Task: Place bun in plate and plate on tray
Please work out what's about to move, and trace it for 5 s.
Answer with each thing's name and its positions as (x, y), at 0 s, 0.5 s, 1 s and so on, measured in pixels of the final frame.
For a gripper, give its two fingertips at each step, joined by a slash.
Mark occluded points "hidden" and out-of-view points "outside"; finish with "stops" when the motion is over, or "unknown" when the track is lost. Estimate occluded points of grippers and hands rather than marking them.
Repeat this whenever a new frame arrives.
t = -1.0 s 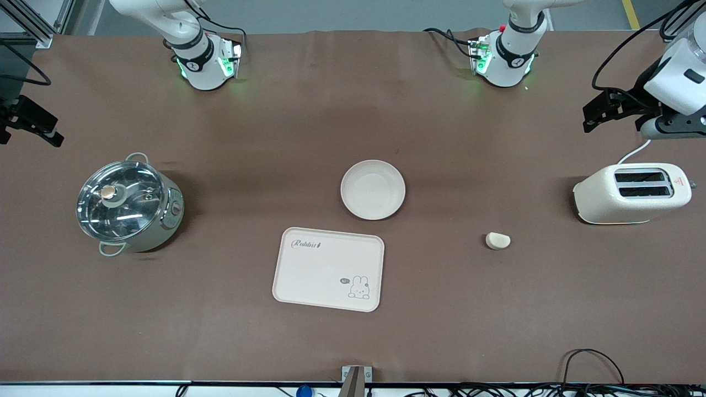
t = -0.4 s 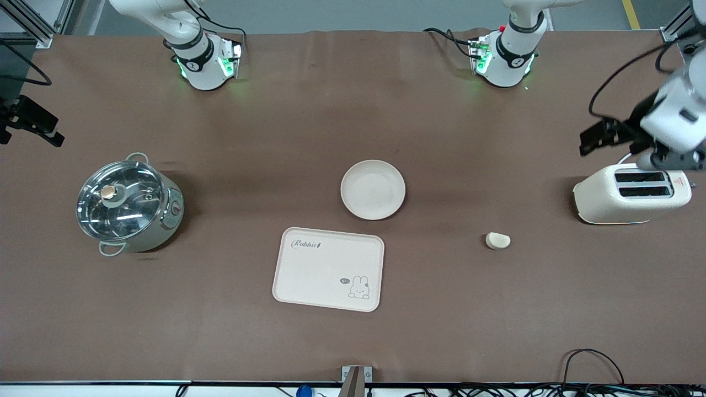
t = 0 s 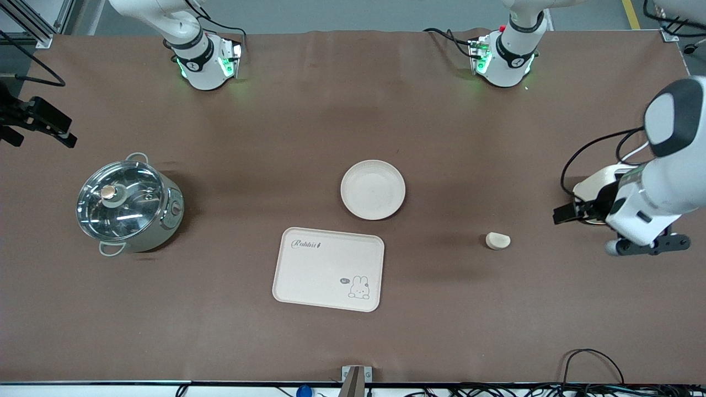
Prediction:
small white bun: (498, 240) (498, 240) (498, 240) (498, 240) (496, 239) (454, 226) hidden hidden (378, 187) stops
robot's left gripper: (556, 220)/(594, 216) (511, 248)/(541, 239) (497, 244)/(523, 233) (489, 249)/(510, 238) (491, 246)/(501, 241) (458, 235)/(467, 232) (385, 200)/(394, 195) (371, 191)/(386, 183) (367, 197)/(393, 184) (418, 217)/(449, 201) (505, 219)/(544, 208)
robot's right gripper: (24, 143)/(73, 144) (33, 146)/(82, 147) (35, 147)/(84, 147) (37, 147)/(84, 148) (49, 151)/(69, 151) (57, 152)/(59, 152) (43, 150)/(72, 150) (66, 153)/(111, 150) (183, 188)/(215, 184) (290, 186)/(318, 183) (333, 189)/(357, 188)

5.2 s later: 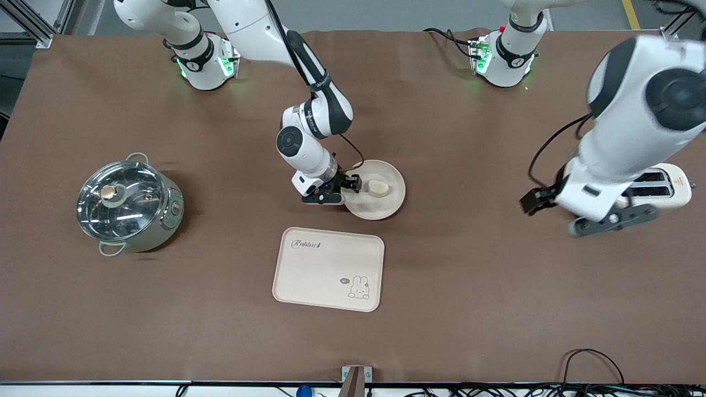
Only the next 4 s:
small white bun: (378, 187) (379, 201) (369, 230) (348, 259) (344, 265) stops
round cream plate: (373, 190) (373, 202) (361, 231) (338, 260) (334, 266) stops
robot's left gripper: (528, 212)/(570, 202) (580, 160)/(630, 156) (577, 123)/(626, 122) (577, 115)/(626, 114) (578, 121)/(627, 120) (585, 124)/(634, 122) (584, 121)/(633, 123) (585, 116)/(634, 118) (587, 112)/(637, 114)
robot's right gripper: (339, 190)/(357, 190) (349, 197)/(354, 197) (328, 229)/(330, 230) (302, 254)/(303, 254) (301, 259)/(309, 261) (227, 277)/(257, 279) (113, 250)/(148, 252) (44, 209)/(87, 207) (48, 177)/(94, 175)

